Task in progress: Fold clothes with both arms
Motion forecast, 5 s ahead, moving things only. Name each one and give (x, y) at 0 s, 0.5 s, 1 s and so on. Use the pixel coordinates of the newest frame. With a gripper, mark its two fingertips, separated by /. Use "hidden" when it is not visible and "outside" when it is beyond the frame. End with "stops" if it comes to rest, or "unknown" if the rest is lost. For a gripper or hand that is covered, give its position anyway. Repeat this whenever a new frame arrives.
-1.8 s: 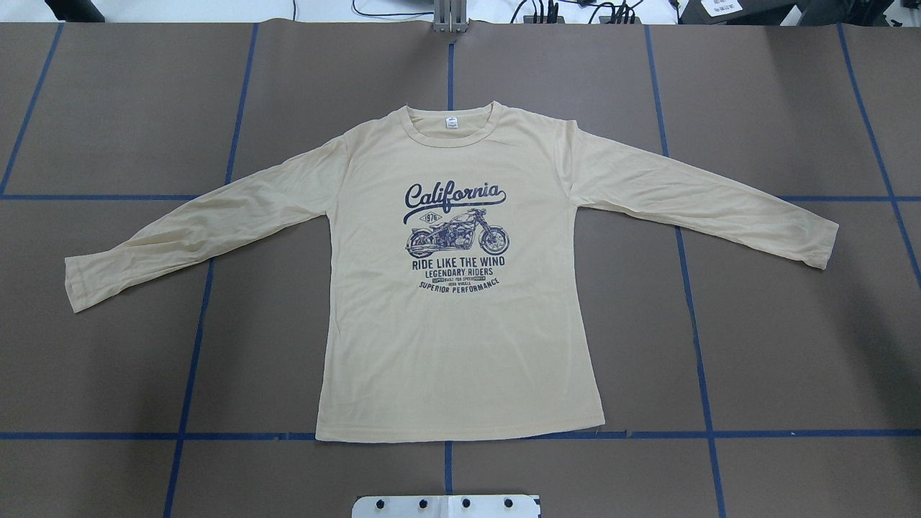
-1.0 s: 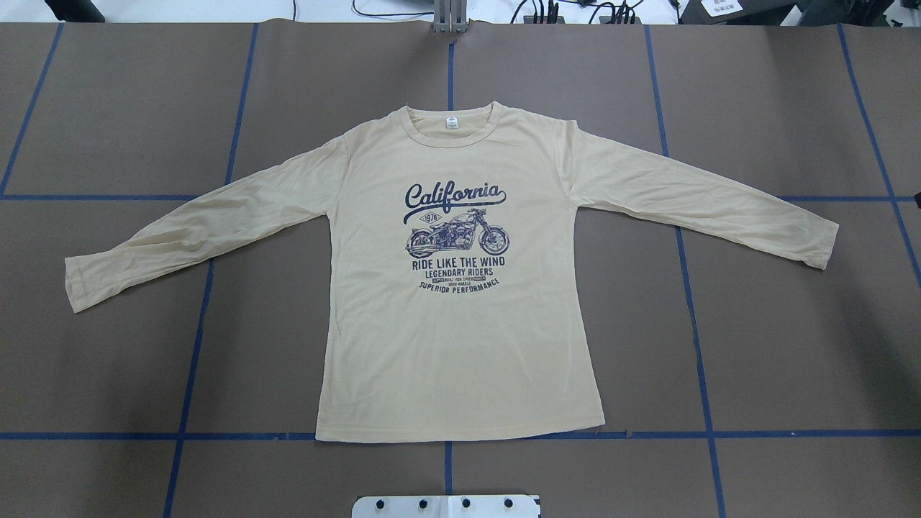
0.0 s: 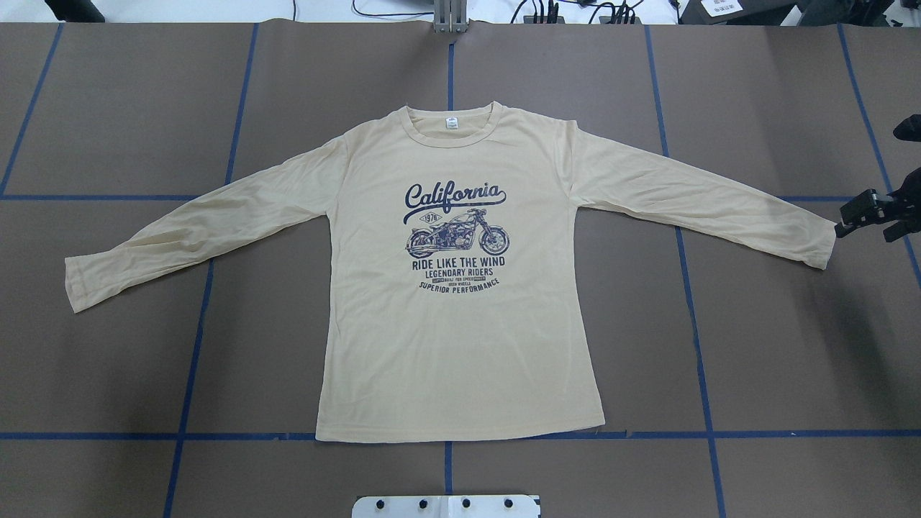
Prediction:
robot's right gripper: (839, 235)/(885, 238) (826, 213)/(869, 219) (821, 208)/(859, 209) (824, 215)/(861, 215) (822, 220)/(859, 221) (814, 225)/(850, 225) (819, 228)/(836, 228) (825, 228)/(825, 228) (815, 229)/(832, 229) (814, 228)/(837, 228) (818, 227)/(842, 227)

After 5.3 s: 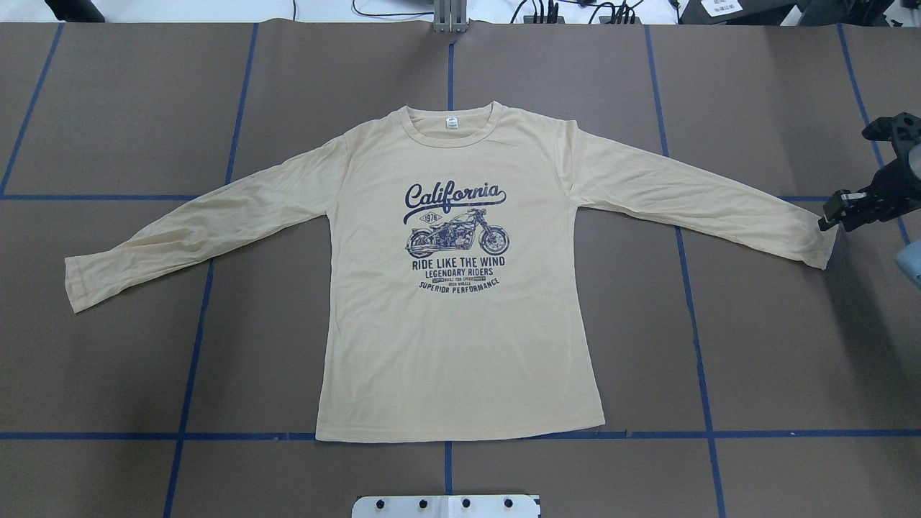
cream long-sleeved printed shirt: (453, 268) (453, 268) (453, 268) (453, 268) (453, 267) (452, 265) (439, 266) (428, 270) (419, 273) stops
robot's right gripper: (820, 227)/(843, 228) (821, 227)/(843, 227) (821, 228)/(839, 228) (825, 224)/(828, 224) (831, 211)/(832, 211) (784, 165)/(785, 166) (617, 118)/(618, 119) (454, 105)/(455, 106) (367, 127)/(368, 127) (338, 154)/(339, 154) (321, 150)/(322, 151)

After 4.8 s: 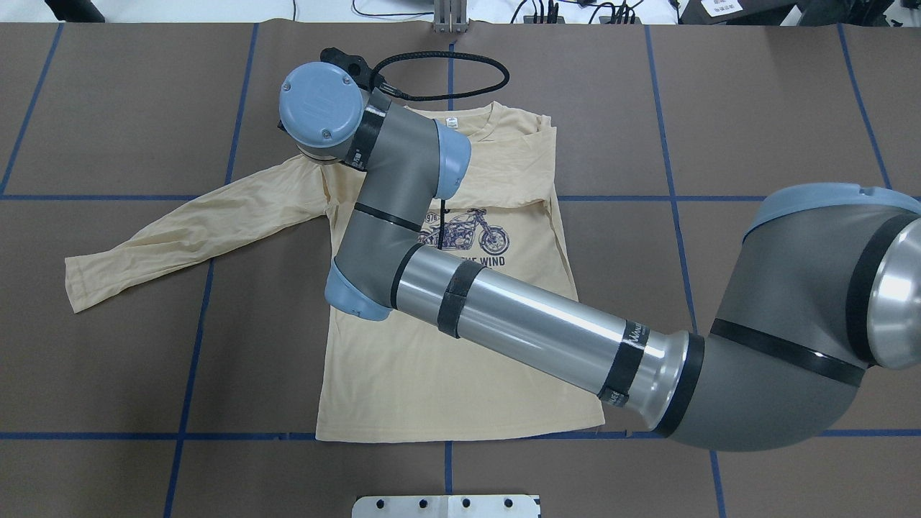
robot's left gripper: outside outside outside outside outside outside/(32, 267) (32, 258)/(55, 274) (47, 264)/(68, 279) (60, 255)/(79, 270) (63, 254)/(82, 268) (68, 253)/(84, 266)
robot's right gripper: (326, 151)/(327, 151) (319, 147)/(328, 153) (302, 132)/(345, 160) (369, 142)/(413, 176) (450, 149)/(491, 184) (488, 151)/(530, 185) stops

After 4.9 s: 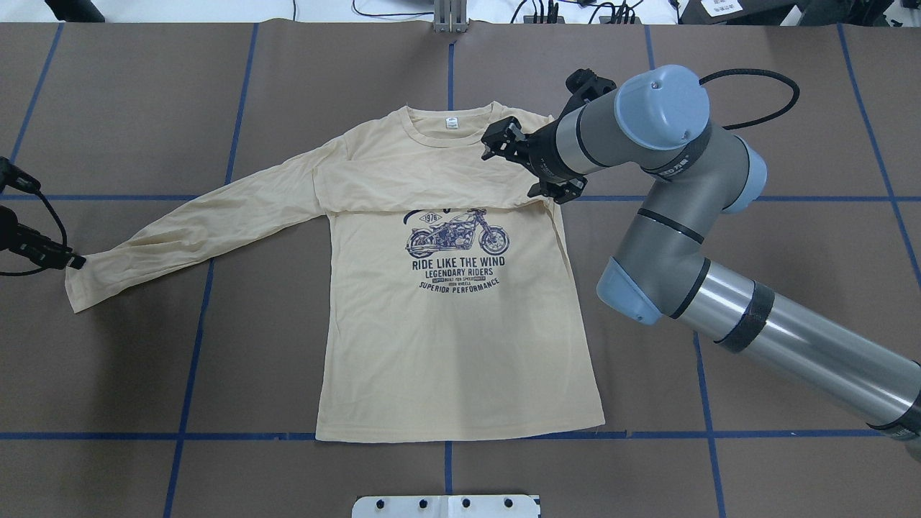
cream long-sleeved printed shirt: (416, 273) (416, 273) (417, 273) (424, 274) (437, 275) (449, 276) stops
robot's left gripper: (68, 253)/(84, 266) (80, 261)/(80, 261) (91, 264)/(91, 264) (166, 220)/(166, 220) (320, 178)/(320, 178) (450, 104)/(450, 104) (526, 75)/(526, 74) (549, 104)/(551, 104) (543, 114)/(575, 99) (523, 129)/(560, 108) (444, 181)/(479, 165)
robot's right gripper: (487, 157)/(528, 191) (488, 156)/(529, 190) (498, 160)/(540, 194) (581, 193)/(624, 221) (715, 214)/(761, 231) (803, 230)/(843, 242) (805, 231)/(844, 242) (803, 230)/(842, 241) (797, 231)/(836, 242) (667, 243)/(703, 267) (566, 317)/(605, 350)

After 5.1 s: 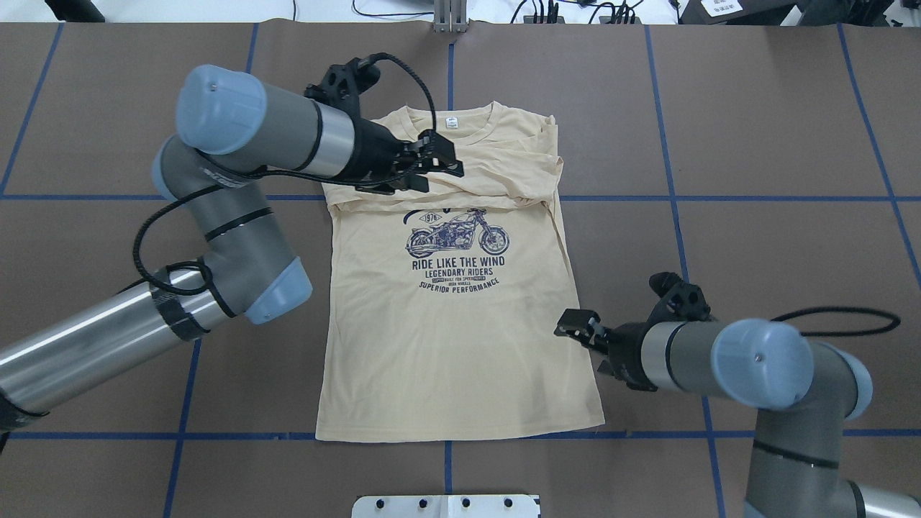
robot's left gripper: (434, 183)/(467, 168) (382, 188)/(413, 176) (378, 187)/(410, 176) (378, 188)/(409, 176) (378, 190)/(409, 178) (378, 190)/(410, 178) (378, 190)/(411, 178) (378, 190)/(410, 179) (378, 190)/(411, 178) (357, 198)/(391, 178) (306, 265)/(344, 244)
robot's right gripper: (562, 326)/(601, 360) (563, 378)/(606, 416) (571, 386)/(613, 423) (572, 389)/(610, 422) (579, 395)/(603, 416) (582, 400)/(613, 427) (580, 406)/(613, 433) (581, 407)/(612, 432) (594, 416)/(600, 421) (600, 416)/(601, 417) (605, 416)/(606, 417)

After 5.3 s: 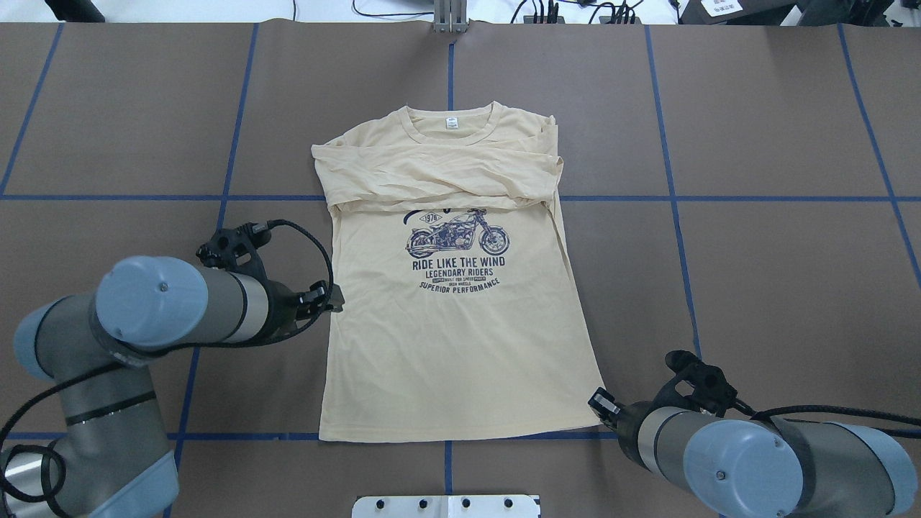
cream long-sleeved printed shirt: (453, 279) (453, 279) (453, 279) (453, 279) (453, 279) (453, 279) (453, 279) (453, 280) (453, 287) (454, 293) (456, 299)
robot's left gripper: (298, 324)/(339, 306) (298, 390)/(338, 371) (295, 422)/(336, 404) (305, 438)/(338, 424) (311, 439)/(342, 426) (313, 437)/(343, 425) (316, 435)/(338, 426) (329, 431)/(329, 430) (331, 437)/(332, 436) (317, 447)/(318, 447) (314, 439)/(314, 439)
robot's right gripper: (607, 417)/(607, 417) (607, 418)/(608, 418) (607, 418)/(608, 419) (608, 419)/(608, 419) (608, 419)/(609, 419) (608, 419)/(609, 419) (608, 419)/(609, 419) (608, 419)/(609, 419) (601, 421)/(602, 422) (607, 453)/(608, 454) (614, 437)/(614, 438)

